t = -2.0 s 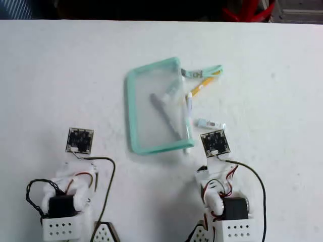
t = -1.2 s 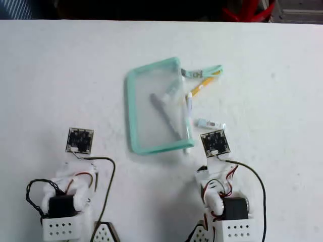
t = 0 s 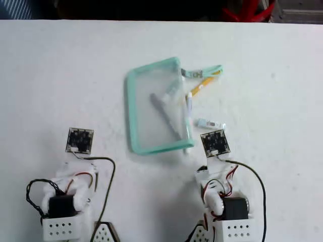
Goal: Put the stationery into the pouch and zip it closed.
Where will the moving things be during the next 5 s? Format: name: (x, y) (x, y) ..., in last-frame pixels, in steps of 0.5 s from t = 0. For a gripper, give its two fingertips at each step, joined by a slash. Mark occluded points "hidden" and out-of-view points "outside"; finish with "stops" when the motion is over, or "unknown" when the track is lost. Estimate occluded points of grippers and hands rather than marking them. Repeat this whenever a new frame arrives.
left gripper: (83, 163)/(86, 164) (75, 140)/(78, 140) (51, 146)/(55, 147) (41, 149)/(45, 150) (32, 150)/(36, 151) (28, 129)/(33, 130) (42, 116)/(47, 117) (81, 115)/(86, 117) (121, 114)/(126, 117) (152, 80)/(157, 84) (156, 96)/(166, 104)

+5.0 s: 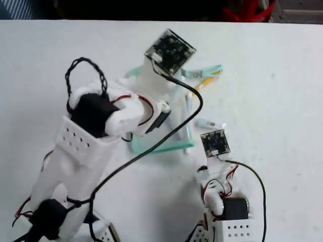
translucent zip pouch with teal trim: (158, 107) (158, 107) (158, 107) (158, 107) (158, 107) (148, 109) (116, 118) (113, 119) stops
left gripper: (156, 96)/(166, 104) (145, 91)/(157, 100) (172, 91)/(203, 110) (175, 94)/(203, 109) (175, 98)/(198, 107) (157, 103)/(177, 109) (131, 112)/(142, 131) (88, 105)/(99, 123) (114, 87)/(131, 97) (148, 80)/(166, 87) (147, 81)/(163, 89)

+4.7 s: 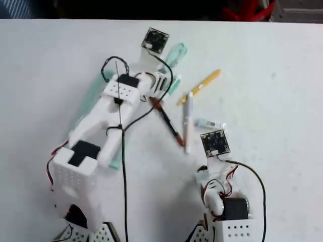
translucent zip pouch with teal trim: (112, 119) (111, 120) (110, 120) (83, 141) (76, 146) (99, 122) (127, 92) (147, 72) (138, 94) (130, 116) (121, 137)
left gripper: (150, 83)/(168, 90) (145, 81)/(160, 89) (139, 79)/(152, 87) (117, 85)/(127, 96) (118, 94)/(129, 108) (125, 79)/(134, 90) (132, 59)/(138, 65) (137, 46)/(140, 48) (136, 60)/(139, 63) (136, 75)/(139, 78) (132, 95)/(135, 98)

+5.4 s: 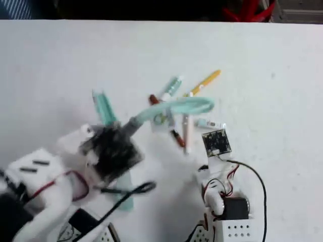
translucent zip pouch with teal trim: (115, 149) (118, 149) (121, 149) (108, 149) (118, 161) (117, 162) (117, 163) (117, 163) (119, 166) (124, 168) (130, 164)
left gripper: (120, 129)/(124, 133) (122, 128)/(126, 131) (123, 127)/(128, 130) (112, 121)/(117, 124) (110, 119)/(115, 123) (105, 123)/(111, 126) (102, 126)/(107, 129) (98, 127)/(109, 133) (84, 138)/(116, 156) (84, 160)/(122, 188) (92, 165)/(128, 195)
right gripper: (206, 165)/(210, 164) (216, 134)/(226, 131) (220, 121)/(261, 105) (177, 140)/(222, 110) (133, 151)/(174, 117) (109, 146)/(146, 109) (89, 135)/(115, 103) (92, 116)/(98, 111) (113, 100)/(118, 95) (109, 99)/(114, 94) (107, 97)/(113, 92)

